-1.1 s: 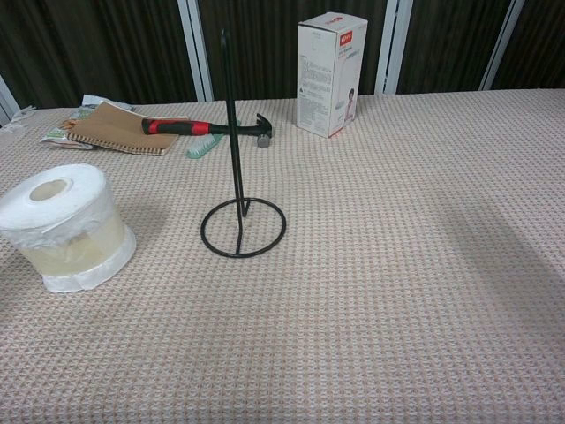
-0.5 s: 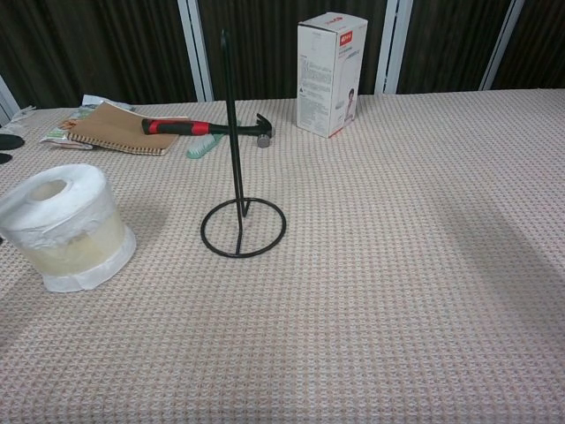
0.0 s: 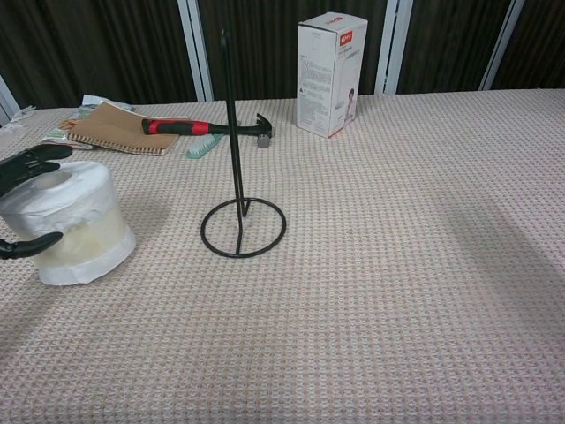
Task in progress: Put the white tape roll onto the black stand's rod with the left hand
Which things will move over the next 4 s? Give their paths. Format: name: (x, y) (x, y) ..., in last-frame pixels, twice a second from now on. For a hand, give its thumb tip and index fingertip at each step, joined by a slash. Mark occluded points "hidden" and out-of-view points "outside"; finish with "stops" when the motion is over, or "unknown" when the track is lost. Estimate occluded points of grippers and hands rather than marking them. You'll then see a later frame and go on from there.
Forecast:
white tape roll: (67, 223) (69, 216) (51, 166) (31, 95) hidden hidden (236, 3) (235, 22) (238, 130)
left robot hand: (63, 235)/(60, 166) (73, 218)/(67, 162) (42, 159)/(55, 117) (1, 87)/(26, 44) outside outside outside (246, 0)/(247, 0) (228, 0)/(223, 0)

